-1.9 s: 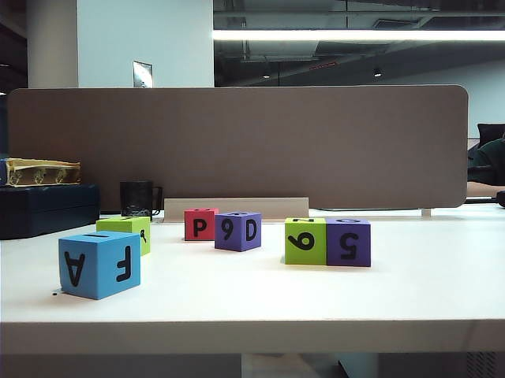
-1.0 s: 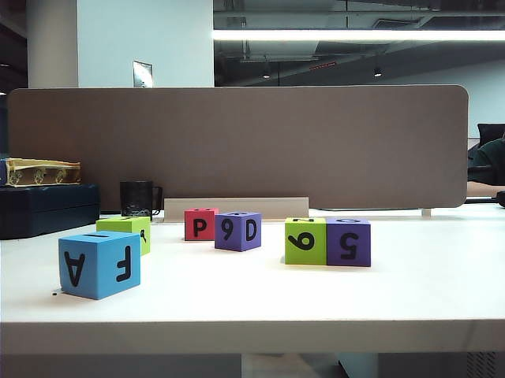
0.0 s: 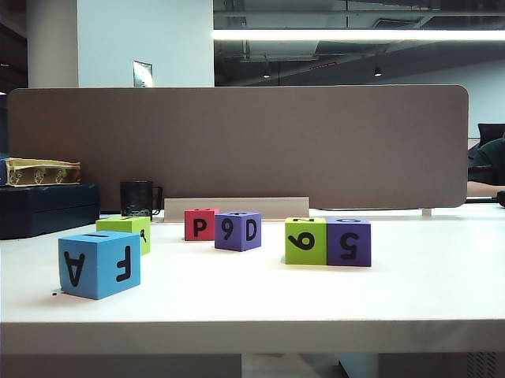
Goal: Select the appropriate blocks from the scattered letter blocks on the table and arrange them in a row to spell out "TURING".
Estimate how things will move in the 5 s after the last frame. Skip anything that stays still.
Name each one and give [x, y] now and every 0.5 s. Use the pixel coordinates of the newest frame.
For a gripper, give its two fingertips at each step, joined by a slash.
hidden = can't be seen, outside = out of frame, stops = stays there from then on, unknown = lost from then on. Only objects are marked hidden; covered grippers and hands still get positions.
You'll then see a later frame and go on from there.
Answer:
robot's left gripper: outside outside outside outside outside outside [65, 92]/[66, 91] [122, 108]/[123, 107] [155, 110]/[165, 105] [219, 128]/[245, 115] [222, 166]/[260, 158]

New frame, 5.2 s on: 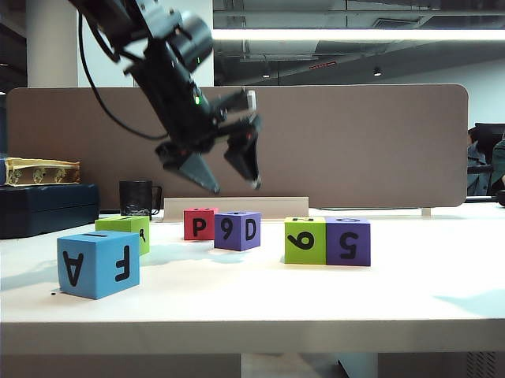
purple block marked 9 and D: [238, 232] [238, 232] [241, 232] [241, 232] [241, 232] [242, 232] [243, 231] [239, 229] [246, 203] [261, 222] [263, 232]
robot's left gripper: [219, 190]/[258, 186] [218, 215]/[256, 216] [225, 222]/[254, 223] [222, 218]/[252, 218] [219, 212]/[258, 211] [229, 222]/[264, 221] [237, 220]/[258, 220] [233, 219]/[254, 217] [223, 209]/[249, 200] [248, 215]/[276, 209] [250, 222]/[278, 217]

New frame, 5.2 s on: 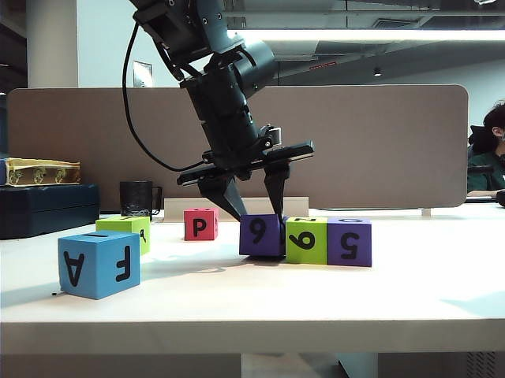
blue block marked A, F and fish: [99, 264] [99, 264] [99, 264] [99, 264] [99, 264] [99, 264] [99, 264] [99, 264] [100, 263] [136, 256] [166, 246]
robot's left gripper: [253, 228]/[281, 223] [243, 244]/[288, 236] [238, 211]/[282, 205] [189, 169]/[225, 169] [179, 187]/[223, 189] [121, 169]/[171, 166] [96, 196]/[148, 190] [72, 249]/[123, 256] [89, 256]/[128, 259] [125, 254]/[164, 250] [163, 239]/[198, 235]

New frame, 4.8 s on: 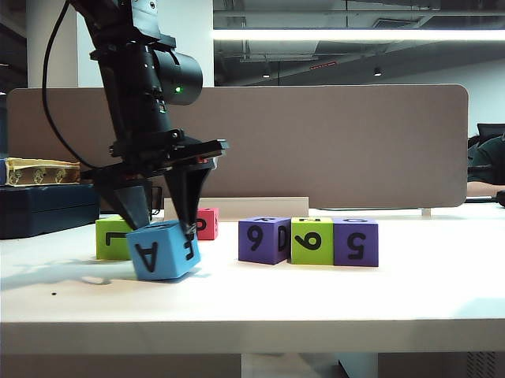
blue block marked A, F and fish: [163, 250] [171, 240] [180, 243] [180, 243] [180, 243] [180, 243] [180, 243] [182, 243] [191, 241] [193, 240] [196, 240]
robot's left gripper: [152, 246]/[189, 241] [160, 233]/[193, 233] [162, 230]/[203, 230] [173, 171]/[203, 173] [178, 177]/[182, 189] [194, 202]/[176, 217] [192, 246]/[172, 263] [194, 244]/[183, 257] [195, 238]/[207, 249] [200, 234]/[233, 233] [190, 205]/[223, 209]

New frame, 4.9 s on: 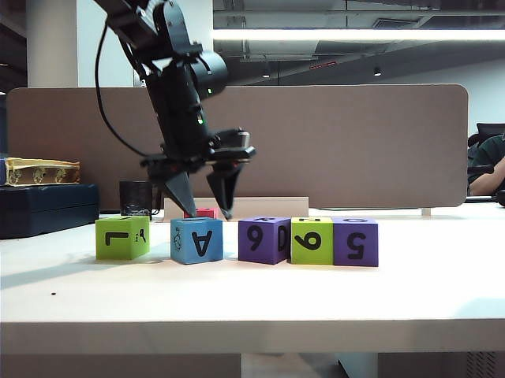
purple block marked 9 and D: [264, 240] [264, 240] [264, 240] [264, 240] [264, 240] [264, 240] [264, 240] [266, 240] [275, 240] stops
blue block marked A, F and fish: [196, 240] [196, 240] [197, 240] [207, 236] [217, 232] [221, 238] [221, 238] [223, 238] [233, 239] stops
robot's left gripper: [196, 219]/[229, 220] [189, 194]/[223, 197] [178, 224]/[207, 234] [189, 227]/[211, 231] [200, 225]/[231, 223] [207, 210]/[245, 205] [178, 197]/[186, 199] [197, 231]/[202, 230] [204, 234]/[210, 233] [196, 174]/[234, 176] [189, 183]/[226, 185]

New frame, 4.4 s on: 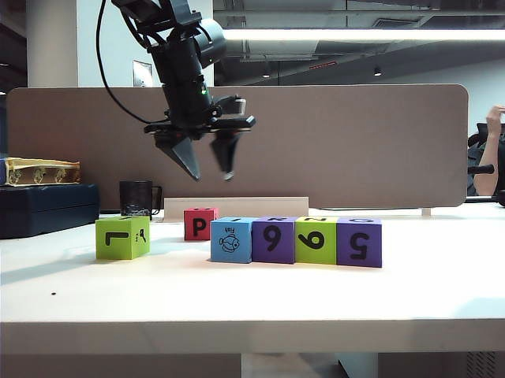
red block marked P: [201, 224] [201, 224] [201, 224] [200, 224] [196, 221] [192, 196] [185, 204] [189, 228] [185, 235] [185, 239] [185, 240]
robot's left gripper: [199, 181]/[225, 182] [192, 178]/[229, 179] [181, 204]/[218, 204] [182, 222]/[218, 222] [186, 224]/[213, 224] [176, 190]/[206, 187] [161, 205]/[193, 201] [172, 233]/[205, 230] [165, 239]/[200, 237] [154, 227]/[198, 223] [142, 169]/[178, 173]

